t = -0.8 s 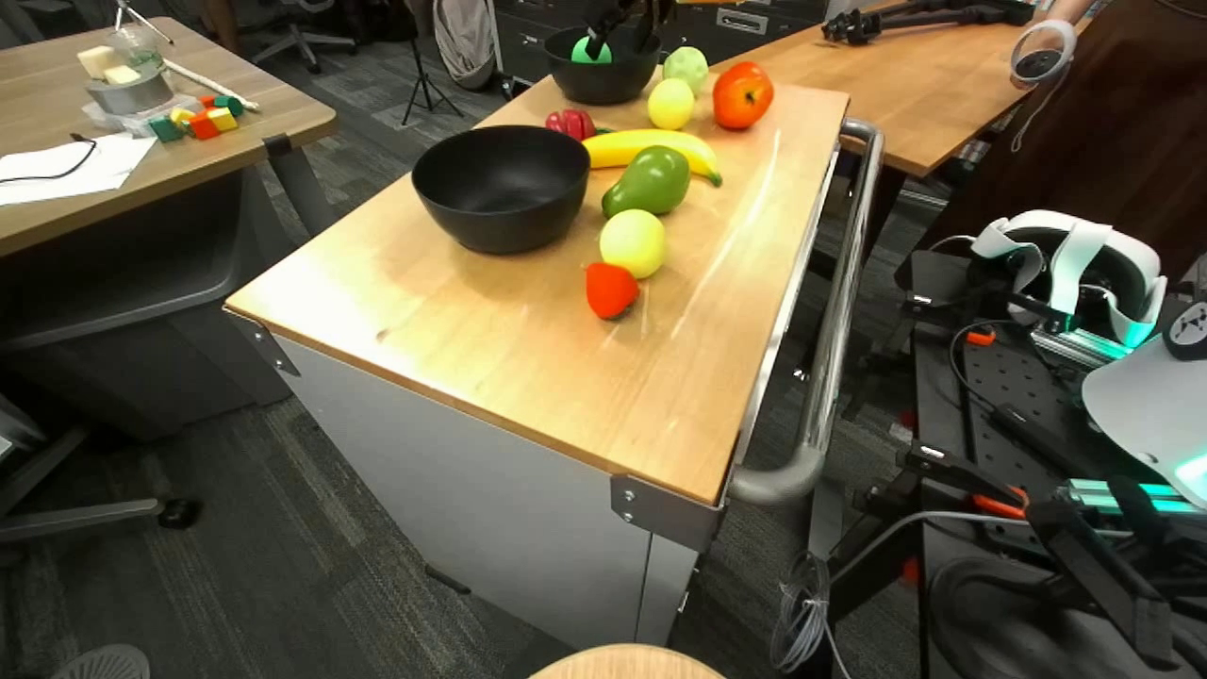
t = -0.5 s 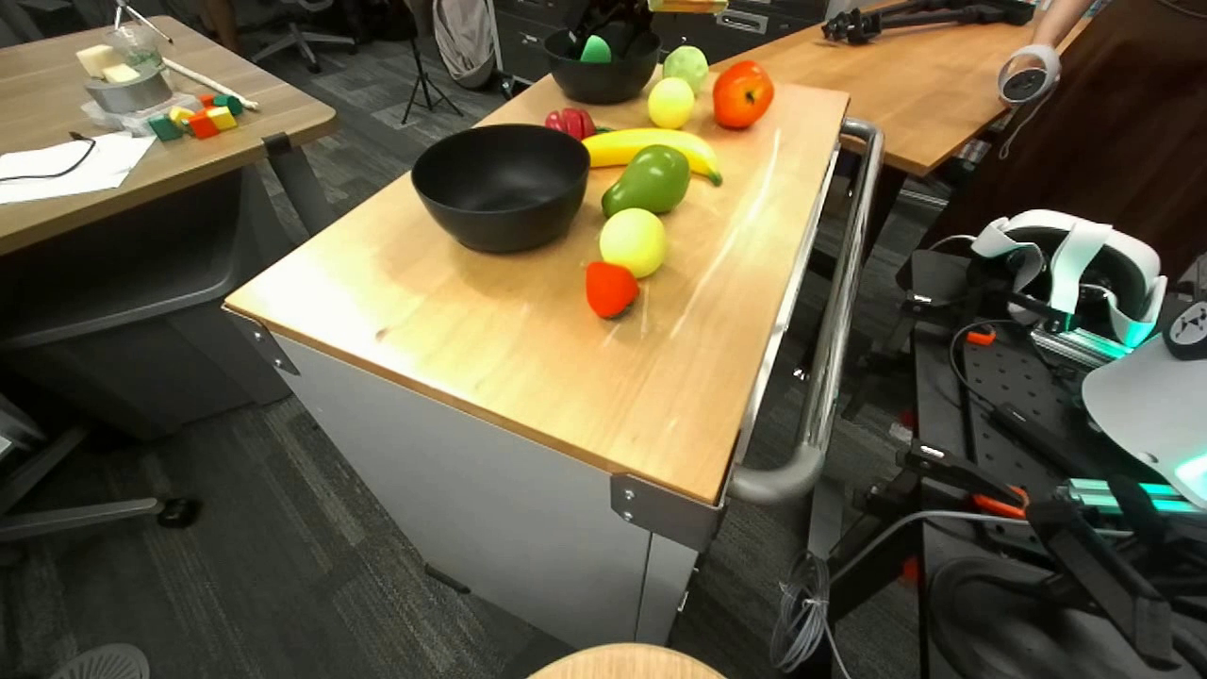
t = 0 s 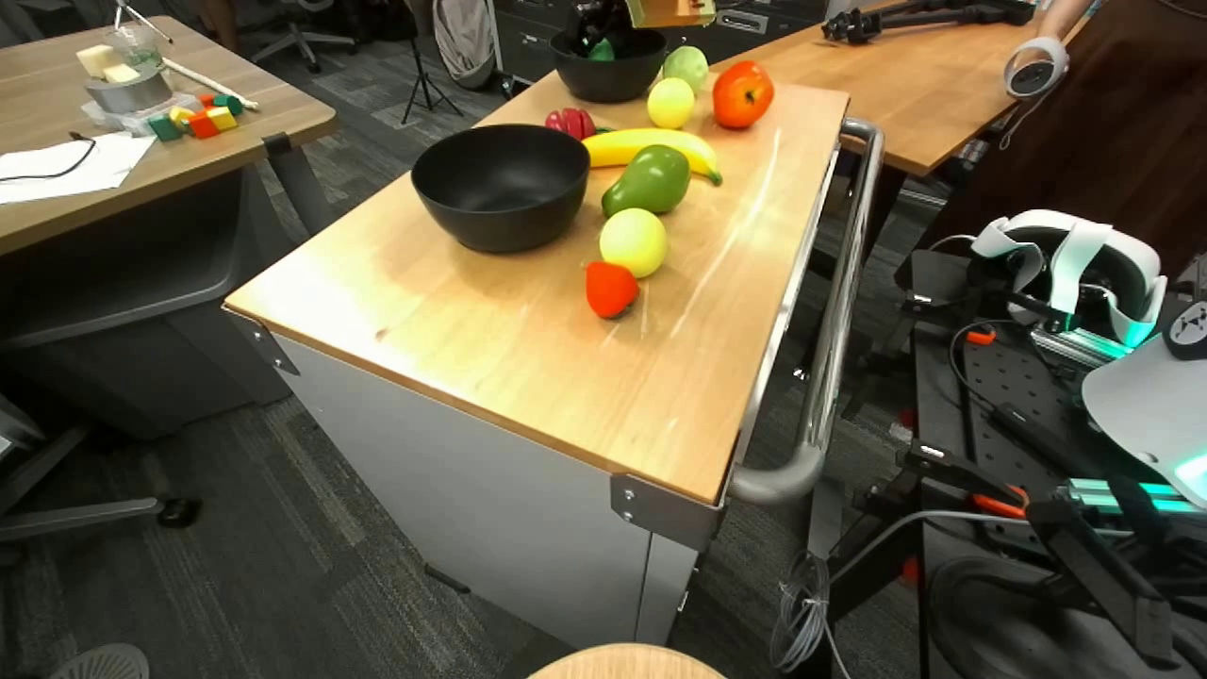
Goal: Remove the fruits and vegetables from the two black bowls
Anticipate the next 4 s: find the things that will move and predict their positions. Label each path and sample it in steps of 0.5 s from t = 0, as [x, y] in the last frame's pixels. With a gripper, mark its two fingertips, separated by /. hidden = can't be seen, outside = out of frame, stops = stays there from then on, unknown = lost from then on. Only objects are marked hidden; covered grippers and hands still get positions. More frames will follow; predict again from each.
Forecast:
green round fruit: [600, 57] [594, 42] [650, 47] [710, 54] [748, 71] [762, 98] [752, 125] [743, 152] [736, 172]
gripper: [609, 68]/[576, 74] [600, 58]/[575, 63] [605, 2]/[583, 4] [692, 43]/[687, 50] [757, 90]/[774, 104] [737, 115]/[767, 133] [724, 175]/[758, 191] [701, 172]/[757, 203] [711, 114]/[786, 155]

